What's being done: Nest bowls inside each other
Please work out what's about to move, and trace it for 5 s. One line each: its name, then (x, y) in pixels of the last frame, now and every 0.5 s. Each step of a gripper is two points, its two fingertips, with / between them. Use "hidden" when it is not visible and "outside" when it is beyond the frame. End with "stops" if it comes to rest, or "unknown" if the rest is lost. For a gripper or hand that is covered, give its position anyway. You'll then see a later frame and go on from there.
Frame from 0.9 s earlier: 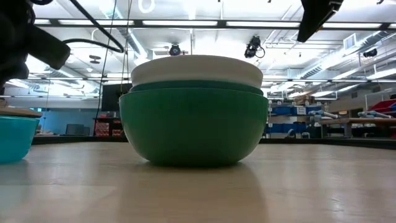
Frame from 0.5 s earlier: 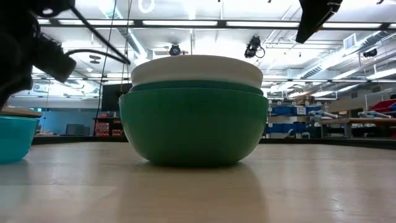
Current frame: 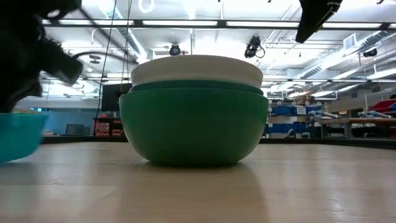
translucent turquoise bowl: (9, 137) (147, 22) (166, 36) (184, 50) (191, 51) (192, 64) (191, 72) stops
robot's left gripper: outside (145, 46)/(145, 46) (171, 77)/(171, 77) (179, 70)/(182, 63) (175, 68)/(178, 59) (175, 72)/(181, 57) (188, 35)/(194, 14) outside outside outside (115, 49)/(116, 43)
robot's right gripper: (298, 42)/(300, 43) (292, 45)/(295, 45) (290, 46)/(292, 46) (290, 46)/(292, 46) (290, 46)/(292, 46) (290, 46)/(292, 46) (287, 44)/(289, 44) outside outside outside (333, 11)/(325, 18)

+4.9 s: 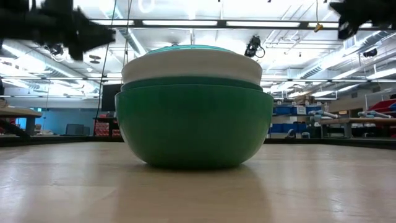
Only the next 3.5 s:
robot's left gripper: (115, 35)/(116, 29) (112, 80)/(112, 77) (111, 86)/(111, 83) stops
robot's right gripper: outside/(332, 1) (316, 55)/(311, 60) (314, 52)/(309, 57) stops

